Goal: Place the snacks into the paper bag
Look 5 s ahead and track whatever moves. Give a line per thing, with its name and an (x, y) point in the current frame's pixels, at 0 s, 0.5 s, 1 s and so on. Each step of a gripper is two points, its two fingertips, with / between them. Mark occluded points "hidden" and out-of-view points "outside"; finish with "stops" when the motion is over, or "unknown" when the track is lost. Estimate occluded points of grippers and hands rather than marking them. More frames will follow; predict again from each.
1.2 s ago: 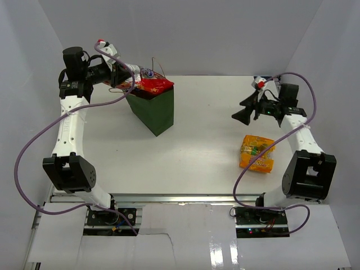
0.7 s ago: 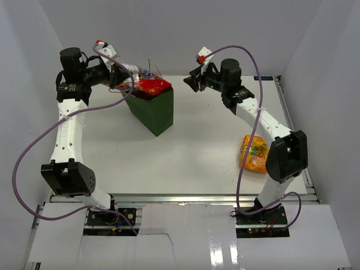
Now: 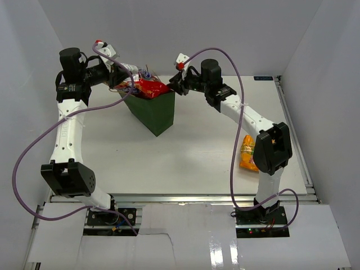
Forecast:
red snack packet: (143, 83) (141, 85) (142, 87) (143, 89) (142, 93) stops
orange snack packet: (257, 154) (257, 154) (257, 154) (257, 154) (257, 154) (257, 154) (257, 154) (255, 153) (240, 144) (209, 115) (171, 81)
robot's left gripper: (130, 70)/(132, 72) (130, 69)/(131, 71) (131, 75)/(133, 78) (130, 69)/(137, 77) (125, 45)/(139, 61) (90, 69)/(113, 74) (102, 117)/(120, 116) (105, 124)/(121, 123) (106, 128)/(122, 127) (112, 129)/(127, 128) (115, 127)/(129, 125)
robot's right gripper: (166, 86)/(169, 81) (161, 90)/(164, 81) (161, 90)/(166, 77) (177, 80)/(186, 66) (205, 105)/(213, 92) (235, 125)/(251, 118) (247, 148)/(265, 145) (252, 148)/(258, 148) (236, 144)/(237, 143) (216, 117)/(216, 117) (173, 67)/(173, 67)

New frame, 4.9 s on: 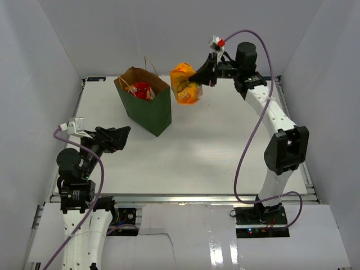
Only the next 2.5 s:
orange snack packet: (185, 84) (144, 75) (142, 70) (143, 91) stops
robot's right gripper: (188, 79)/(188, 78) (145, 68)/(145, 68) (145, 66)/(145, 66) (142, 79)/(149, 64) (208, 88)/(222, 77) (241, 115)/(260, 110)

